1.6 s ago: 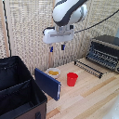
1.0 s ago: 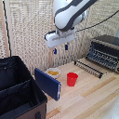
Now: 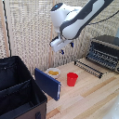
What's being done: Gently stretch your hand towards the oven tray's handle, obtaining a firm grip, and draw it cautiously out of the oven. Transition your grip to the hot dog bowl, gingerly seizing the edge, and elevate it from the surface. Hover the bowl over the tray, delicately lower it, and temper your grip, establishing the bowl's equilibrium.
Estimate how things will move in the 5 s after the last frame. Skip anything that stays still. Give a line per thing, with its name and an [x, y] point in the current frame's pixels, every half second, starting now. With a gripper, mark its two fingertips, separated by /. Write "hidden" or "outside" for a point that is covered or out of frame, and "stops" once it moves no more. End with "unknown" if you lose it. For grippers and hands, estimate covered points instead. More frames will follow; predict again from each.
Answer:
gripper: [72, 47]/[63, 52] [75, 46]/[68, 53] [78, 44]/[71, 53] [82, 44]/[77, 53] [85, 45]/[81, 54] [91, 47]/[86, 55] [98, 48]/[93, 55] [101, 47]/[96, 55] [103, 48]/[98, 56] [103, 51]/[98, 59] [102, 51]/[97, 58]

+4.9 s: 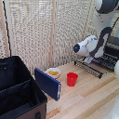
grey metal oven tray: [109, 53] [109, 53] [109, 53] [108, 54] [105, 55] [102, 56] [101, 56] stops
gripper: [102, 51]/[97, 58] [101, 54]/[100, 55] [102, 54]/[101, 55] [98, 56]/[98, 56] [92, 58]/[92, 59] [91, 59]/[89, 61] [90, 54]/[86, 60] [90, 45]/[84, 53] [88, 44]/[81, 51] [86, 45]/[78, 51] [81, 44]/[72, 49]

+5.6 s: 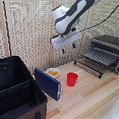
white bowl with hot dog: [53, 73] [53, 73] [53, 73] [53, 73] [53, 72] [52, 72] [50, 71] [50, 62] [53, 52] [60, 47] [67, 44]
gripper: [74, 48]/[65, 52] [69, 56]/[60, 59] [67, 64]/[58, 67] [64, 70]/[55, 72] [63, 70]/[54, 73] [60, 71]/[57, 72] [58, 68]/[56, 69] [57, 60]/[56, 60] [60, 50]/[59, 50] [66, 44]/[66, 45] [74, 43]/[74, 43]

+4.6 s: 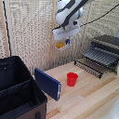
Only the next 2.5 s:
white bowl with hot dog: [61, 46] [69, 44] [77, 42] [85, 41] [92, 43] [96, 49]
gripper: [68, 44]/[68, 44] [76, 43]/[75, 43] [83, 41]/[83, 41] [93, 39]/[92, 39] [100, 41]/[100, 41] [105, 48]/[105, 48]

